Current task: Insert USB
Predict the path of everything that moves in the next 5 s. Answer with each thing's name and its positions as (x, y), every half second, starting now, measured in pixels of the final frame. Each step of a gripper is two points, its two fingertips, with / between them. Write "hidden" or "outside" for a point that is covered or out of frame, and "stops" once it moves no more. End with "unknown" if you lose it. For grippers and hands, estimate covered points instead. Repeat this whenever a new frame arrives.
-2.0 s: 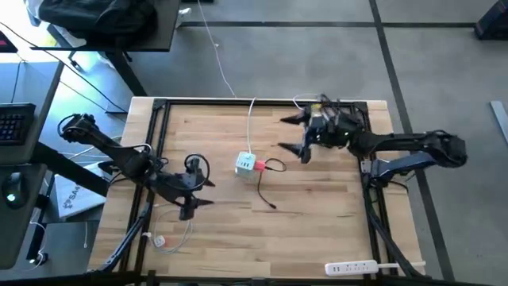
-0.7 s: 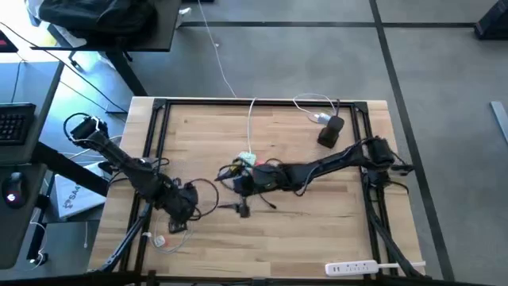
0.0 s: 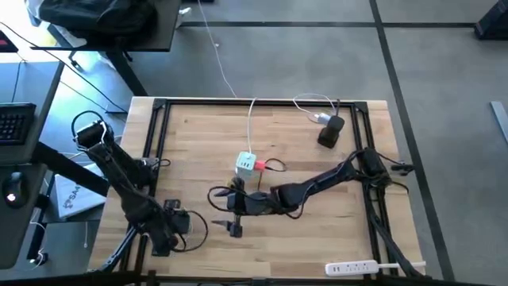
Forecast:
white USB cable: (172, 230) (172, 229) (172, 223) (172, 223) (172, 223) (172, 223) (173, 223) (174, 221) (175, 220) stops
left gripper: (171, 226)/(160, 245) (172, 230)/(159, 245) (166, 231)/(157, 246) (164, 233)/(158, 247) (164, 234)/(160, 246) (163, 236)/(160, 245) (165, 234)/(162, 244) (174, 226)/(173, 238) (184, 217)/(184, 231) (191, 211)/(192, 226) (191, 213)/(190, 227)
right gripper: (214, 195)/(211, 222) (215, 207)/(214, 234) (214, 207)/(213, 233) (214, 204)/(212, 230) (215, 204)/(212, 231) (216, 205)/(213, 231) (216, 205)/(213, 231) (216, 205)/(212, 232) (215, 206)/(211, 233) (215, 206)/(210, 233) (213, 205)/(208, 229)

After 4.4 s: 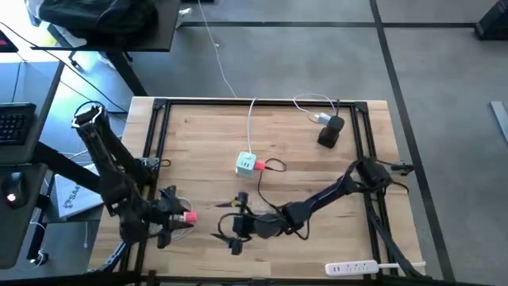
pink and white USB charger: (187, 217) (187, 219) (186, 221) (197, 219) (214, 211) (209, 205) (183, 198) stops
white USB cable: (176, 218) (177, 218) (177, 217) (187, 216) (207, 214) (217, 214) (215, 213) (217, 212) (227, 203) stops
left gripper: (191, 211)/(193, 226) (191, 212)/(191, 227) (190, 214)/(189, 229) (200, 212)/(198, 226) (217, 205)/(216, 217) (211, 200)/(209, 212) (184, 192)/(186, 206) stops
right gripper: (215, 206)/(210, 234) (214, 205)/(208, 230) (212, 205)/(206, 226) (220, 209)/(213, 226) (229, 216)/(222, 231) (215, 219)/(207, 233) (203, 211)/(195, 231) (210, 211)/(200, 230) (224, 214)/(216, 227) (219, 217)/(214, 228) (218, 219)/(214, 228)

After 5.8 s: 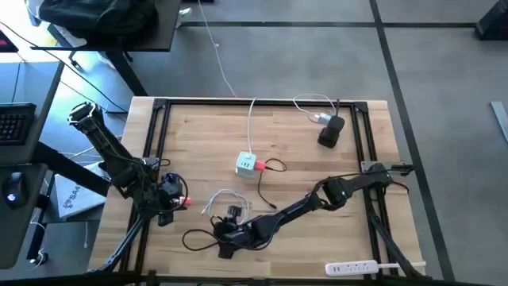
pink and white USB charger: (183, 202) (183, 214) (180, 230) (164, 247) (164, 250) (161, 256) (180, 242) (199, 224) (213, 213) (219, 209) (221, 207)
white USB cable: (227, 207) (227, 208) (226, 210) (224, 216) (221, 220) (217, 220) (220, 212) (234, 203) (241, 208) stops
left gripper: (185, 195)/(187, 209) (186, 208)/(186, 222) (184, 224)/(180, 238) (172, 246)/(162, 257) (174, 252)/(162, 261) (171, 256)/(157, 263) (189, 241)/(178, 251) (205, 220)/(198, 233) (216, 206)/(217, 221) (222, 202)/(223, 215) (224, 200)/(225, 212)
right gripper: (217, 222)/(215, 226) (216, 222)/(214, 226) (211, 224)/(210, 228) (197, 241)/(197, 244) (192, 247)/(192, 250) (189, 235)/(189, 238) (192, 216)/(192, 219) (211, 204)/(210, 207) (224, 200)/(224, 204) stops

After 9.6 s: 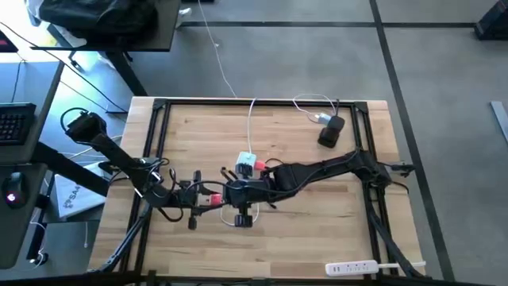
left gripper: (222, 194)/(224, 206) (222, 194)/(224, 206) (222, 194)/(224, 206) (222, 194)/(223, 207) (222, 195)/(222, 208) (222, 195)/(224, 206) (224, 197)/(224, 209) (225, 204)/(219, 215) stops
right gripper: (226, 198)/(226, 201) (225, 198)/(225, 201) (225, 198)/(225, 201) (225, 198)/(225, 201) (224, 198)/(224, 202) (221, 197)/(221, 202) (224, 197)/(220, 208) (222, 200)/(215, 217) stops

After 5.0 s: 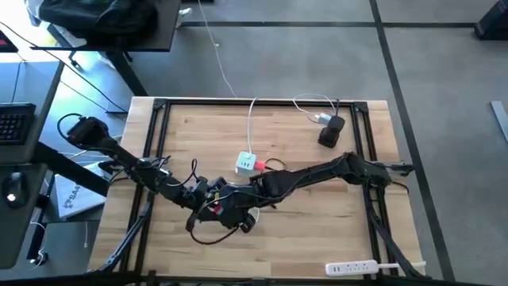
white USB cable: (240, 204) (240, 205) (256, 218) (282, 243) (301, 272) hidden (334, 277) (332, 274) (330, 273) stops
left gripper: (225, 203)/(220, 216) (226, 199)/(218, 219) (230, 199)/(226, 215) (235, 185)/(233, 200) (238, 175)/(236, 190) stops
right gripper: (219, 203)/(214, 214) (221, 203)/(217, 214) (237, 205)/(233, 215) (266, 232)/(261, 242) (310, 265)/(306, 273) (326, 276)/(325, 284) (333, 268)/(333, 279) (333, 263)/(332, 274) (331, 261)/(330, 272) (329, 258)/(328, 269) (327, 256)/(326, 267)

